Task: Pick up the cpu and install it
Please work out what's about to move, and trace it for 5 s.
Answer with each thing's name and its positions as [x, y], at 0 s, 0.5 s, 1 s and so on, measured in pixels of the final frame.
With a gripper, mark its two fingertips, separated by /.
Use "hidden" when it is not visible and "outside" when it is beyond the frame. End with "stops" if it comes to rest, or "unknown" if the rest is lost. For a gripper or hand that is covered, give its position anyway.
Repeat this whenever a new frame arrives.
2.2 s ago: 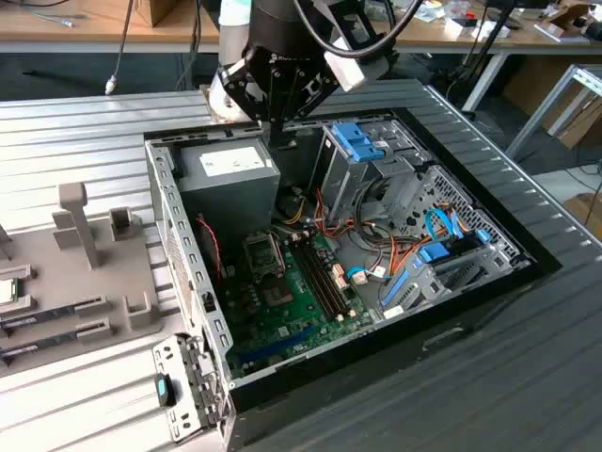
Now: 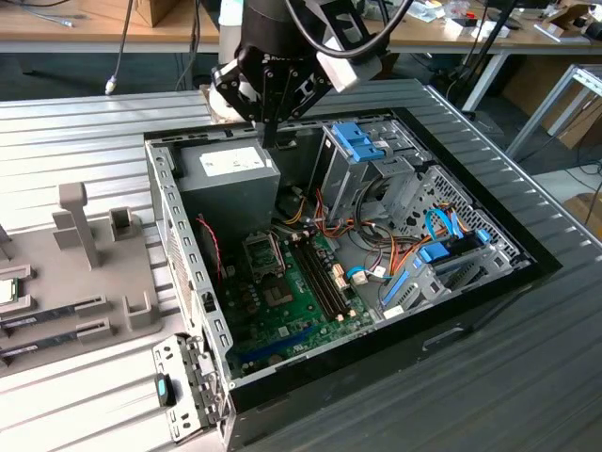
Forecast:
gripper: [266, 143]/[266, 143] [262, 143]/[261, 143] [259, 144]/[258, 144] [256, 144]/[256, 144] [254, 144]/[254, 144] [251, 145]/[250, 145] [248, 145]/[247, 145] [246, 145]/[245, 145] [244, 145]/[243, 145] [240, 146]/[239, 146] [236, 146]/[236, 146]

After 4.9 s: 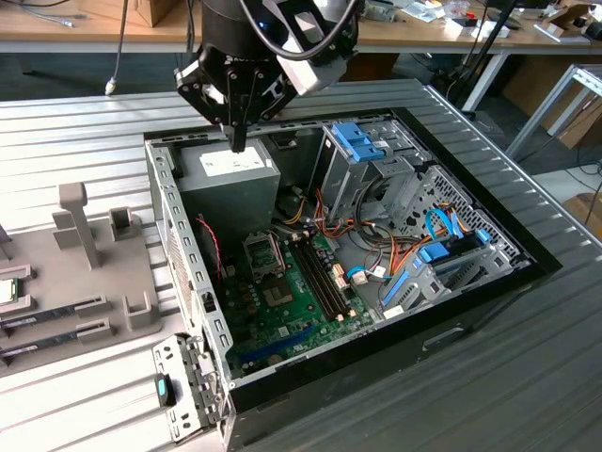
gripper: [237, 146]/[237, 146] [234, 147]/[234, 147] [231, 147]/[231, 147] [228, 147]/[227, 148] [224, 148]/[223, 148] [218, 149]/[218, 149] [210, 150]/[209, 150] [205, 151]/[204, 151] [199, 151]/[198, 151] [194, 152]/[193, 152] [187, 153]/[186, 153]

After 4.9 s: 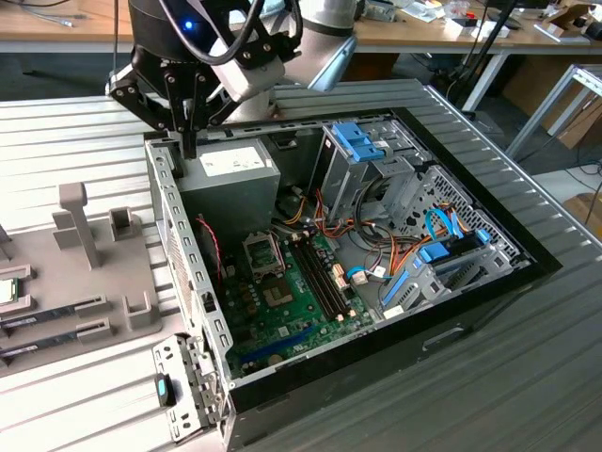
gripper: [188, 153]/[188, 153] [179, 154]/[179, 154] [174, 154]/[174, 155] [170, 155]/[170, 155] [162, 156]/[161, 156] [154, 157]/[154, 157] [147, 158]/[146, 158] [138, 160]/[138, 160] [134, 161]/[134, 161] [129, 161]/[128, 162] [121, 163]/[121, 163]

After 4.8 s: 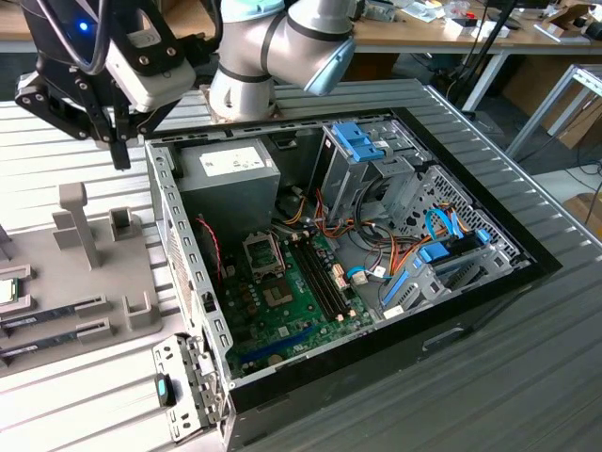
gripper: [124, 162]/[124, 162] [118, 164]/[118, 164] [114, 165]/[113, 165] [111, 166]/[110, 166] [108, 168]/[107, 168] [105, 169]/[104, 170] [103, 171]/[102, 171] [100, 174]/[99, 174] [98, 175]/[98, 175] [96, 177]/[95, 177] [93, 179]/[92, 179]

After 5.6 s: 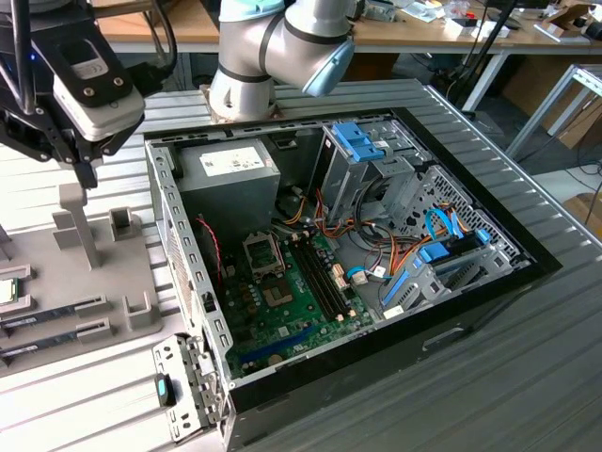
gripper: [90, 181]/[90, 181] [88, 183]/[87, 183] [86, 185]/[85, 185] [84, 187]/[84, 187] [83, 189]/[82, 190] [82, 192]/[81, 192] [81, 194]/[80, 194] [80, 197]/[79, 197] [79, 199]/[79, 199] [78, 202]/[78, 202] [73, 204]/[72, 204]

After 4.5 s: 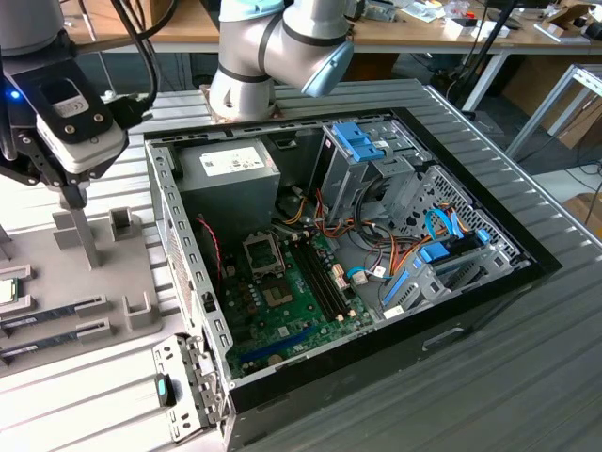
gripper: [78, 202]/[78, 202] [73, 204]/[72, 204] [62, 207]/[62, 207] [56, 209]/[56, 209] [52, 211]/[51, 211] [47, 213]/[47, 213] [42, 215]/[41, 215] [37, 217]/[36, 217] [32, 219]/[31, 219] [27, 221]/[26, 221] [19, 223]/[19, 223]

